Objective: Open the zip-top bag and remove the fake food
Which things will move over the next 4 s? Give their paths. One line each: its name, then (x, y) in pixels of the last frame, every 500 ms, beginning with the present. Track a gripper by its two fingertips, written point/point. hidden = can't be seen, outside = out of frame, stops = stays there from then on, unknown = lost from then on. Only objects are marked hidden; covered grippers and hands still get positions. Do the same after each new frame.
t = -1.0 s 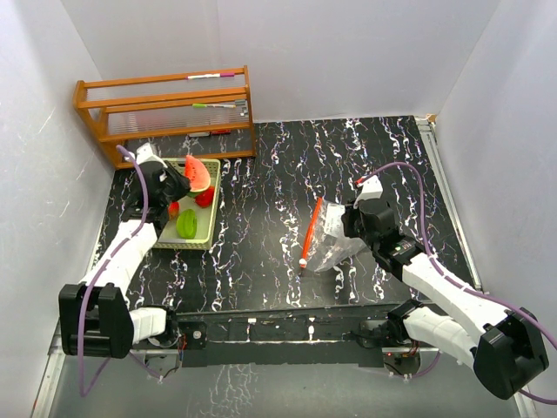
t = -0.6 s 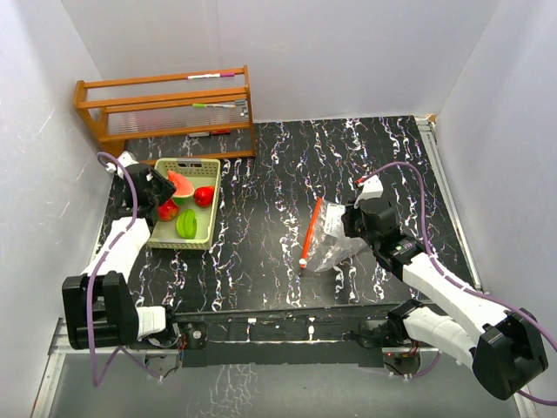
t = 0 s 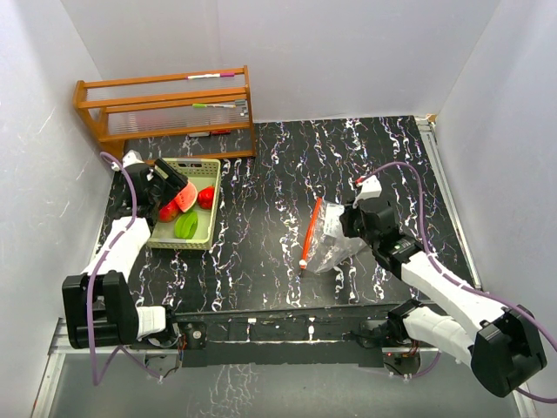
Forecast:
toy watermelon slice: (184, 196) (185, 199) (176, 190) (171, 186) stops
clear zip-top bag with orange zipper: (332, 236) (318, 213) (316, 197) (317, 190) stops
robot's left gripper: (169, 193)/(185, 177) (191, 188)/(209, 176) (214, 196)/(233, 186) (224, 196)/(242, 187) (227, 199)/(246, 190) (224, 198)/(243, 190) (220, 198)/(239, 190) stops
robot's right gripper: (340, 217)/(342, 216) (329, 183)/(331, 183) (338, 163)/(350, 164) (336, 187)/(356, 189) (353, 190)/(382, 199) (365, 187)/(394, 199) stops

